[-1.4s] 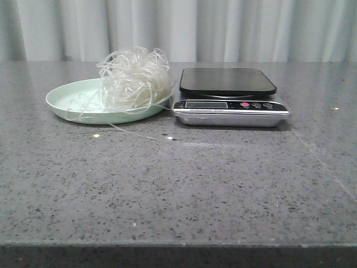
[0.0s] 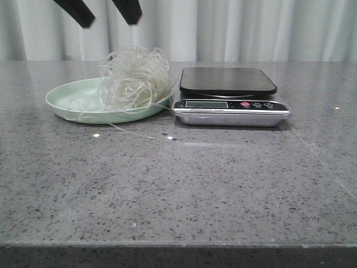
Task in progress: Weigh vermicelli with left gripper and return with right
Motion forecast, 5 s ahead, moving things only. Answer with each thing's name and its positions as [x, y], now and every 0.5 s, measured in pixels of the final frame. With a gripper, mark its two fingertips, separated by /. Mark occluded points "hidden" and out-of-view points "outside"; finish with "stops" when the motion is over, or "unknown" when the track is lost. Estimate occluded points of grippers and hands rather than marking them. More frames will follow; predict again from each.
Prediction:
white vermicelli bundle: [136, 82] [136, 84] [144, 75] [232, 47] [234, 56] [235, 60] stops
left gripper: [88, 26]/[133, 23] [114, 71]/[163, 69] [140, 52]/[159, 51] [226, 25]/[242, 22] [206, 33]/[244, 19] outside outside outside outside outside outside

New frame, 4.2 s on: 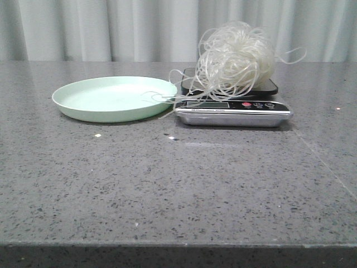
white vermicelli bundle: [235, 60] [235, 60] [235, 60] [235, 60] [235, 62] [234, 63] [164, 52] [120, 82] stops
right gripper: outside outside outside outside [211, 51]/[248, 46] [217, 52]/[241, 47] [149, 28]/[161, 26] [111, 56]/[129, 52] [132, 14]/[178, 12] outside outside

